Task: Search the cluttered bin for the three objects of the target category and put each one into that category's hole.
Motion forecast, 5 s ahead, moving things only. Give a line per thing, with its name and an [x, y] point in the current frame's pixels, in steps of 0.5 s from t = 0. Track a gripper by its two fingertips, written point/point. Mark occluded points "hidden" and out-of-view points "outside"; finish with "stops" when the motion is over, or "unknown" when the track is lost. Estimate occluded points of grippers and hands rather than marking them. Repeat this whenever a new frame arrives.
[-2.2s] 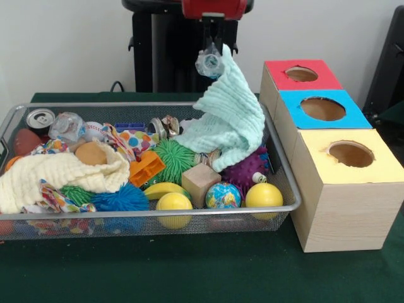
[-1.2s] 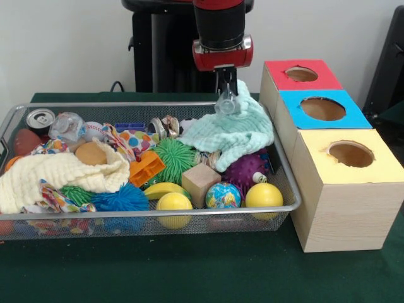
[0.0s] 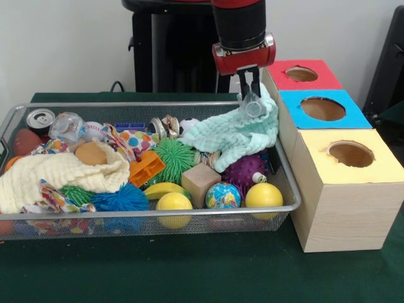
crushed clear plastic bottle: [252, 104] [243, 105] [221, 103] [211, 98] [209, 83] [207, 69] [211, 58] [230, 39] [242, 35] [246, 27] [251, 12]
mint green cloth: [236, 129] [234, 129] [231, 129] [230, 128] [228, 123] [226, 117] [227, 111] [232, 102] [240, 96] [246, 90] [254, 78]
gripper: [250, 101]/[250, 101] [244, 101]/[243, 101] [220, 100]/[220, 100] [211, 97]/[211, 97] [209, 78]/[209, 78] [207, 66]/[207, 66] [213, 50]/[213, 50] [232, 33]/[232, 33] [245, 28]/[245, 28] [247, 25]/[247, 25] [252, 2]/[252, 2]

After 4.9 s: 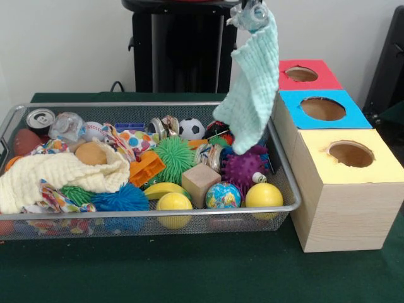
crushed clear plastic bottle: [249, 15] [261, 1] [264, 1] [266, 6] [291, 10] [335, 16] [358, 17] [350, 22] [305, 56] [287, 94] [318, 129]
mint green cloth: [251, 82] [265, 61] [267, 61] [270, 66] [282, 67] [309, 68] [326, 68] [325, 72] [304, 90] [286, 108] [297, 137]
gripper: [251, 8]/[251, 8] outside outside outside [289, 3]/[289, 3] [347, 15]/[347, 15] [363, 12]/[363, 12] [357, 15]/[357, 15] [298, 52]/[298, 52] [285, 89]/[285, 90] [312, 121]/[312, 121]

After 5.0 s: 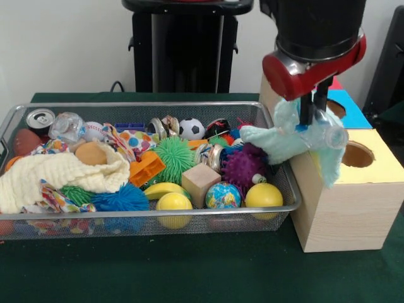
crushed clear plastic bottle: [318, 129] [261, 159] [173, 172] [88, 105] [65, 31] [108, 3] [142, 8] [144, 38] [154, 55] [167, 68] [179, 87]
mint green cloth: [297, 137] [282, 154] [230, 176] [147, 140] [108, 92] [135, 81] [170, 73] [165, 88] [172, 95] [179, 102] [183, 110]
yellow tennis ball: [174, 210] [174, 210] [174, 210] [172, 208] [173, 205] [189, 209] [182, 210] stops
gripper: [312, 121]/[312, 121] [262, 154]/[262, 154] [176, 173]/[175, 173] [76, 102]/[76, 102] [49, 5]/[48, 5] outside outside [143, 33]/[143, 33] [152, 48]/[152, 48] [167, 62]/[166, 62] [178, 79]/[177, 79]

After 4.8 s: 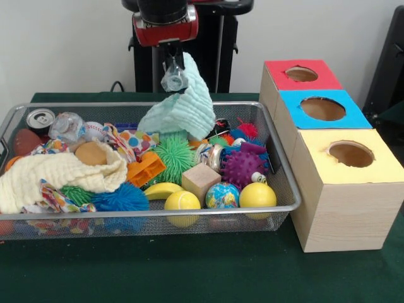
crushed clear plastic bottle: [174, 78] [185, 101] [196, 123] [209, 142] [221, 157] [221, 172] [206, 187] [179, 194] [150, 174] [143, 177] [145, 188]
mint green cloth: [182, 107] [184, 115] [186, 123] [193, 130] [205, 143] [210, 154] [207, 159] [199, 161] [189, 158] [190, 163] [194, 167]
yellow tennis ball: [182, 210] [182, 210] [182, 210] [182, 210] [182, 210] [182, 210] [182, 210] [181, 210] [173, 209] [172, 209] [175, 210]
gripper: [173, 72]/[173, 72] [183, 90]/[182, 90] [194, 115]/[194, 115] [206, 135]/[205, 135] [217, 148]/[216, 148] [219, 160]/[219, 160] [203, 183]/[203, 183] [178, 187]/[178, 187] [146, 166]/[146, 166] [141, 132]/[115, 140] [145, 125]/[119, 132]

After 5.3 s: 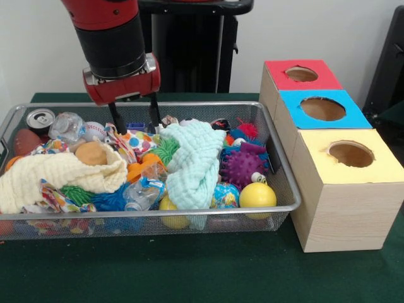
gripper: [149, 128]/[124, 135] [163, 135]/[138, 142] [186, 146]/[162, 154] [189, 169]/[163, 177] [164, 173]/[137, 179] [130, 155]/[103, 158] [124, 144]/[98, 143] [129, 141]/[103, 139] [139, 141]/[113, 139] [150, 144]/[124, 142] [159, 157]/[134, 156]

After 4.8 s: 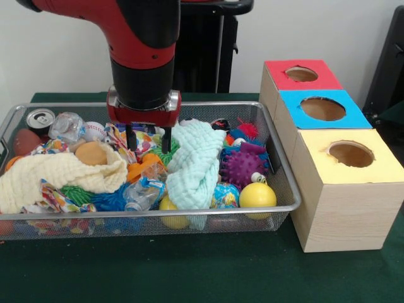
crushed clear plastic bottle: [145, 188] [145, 188] [143, 189] [138, 191] [135, 192] [136, 193] [133, 195] [135, 193] [127, 193] [119, 193] [131, 196]
gripper: [157, 151]/[132, 150] [159, 163]/[135, 162] [158, 168]/[134, 167] [155, 174]/[131, 173] [153, 178]/[130, 176] [155, 182]/[131, 180] [149, 182]/[135, 181] [144, 181]/[140, 180] [139, 177]/[139, 177] [134, 171]/[134, 171] [134, 165]/[134, 165]

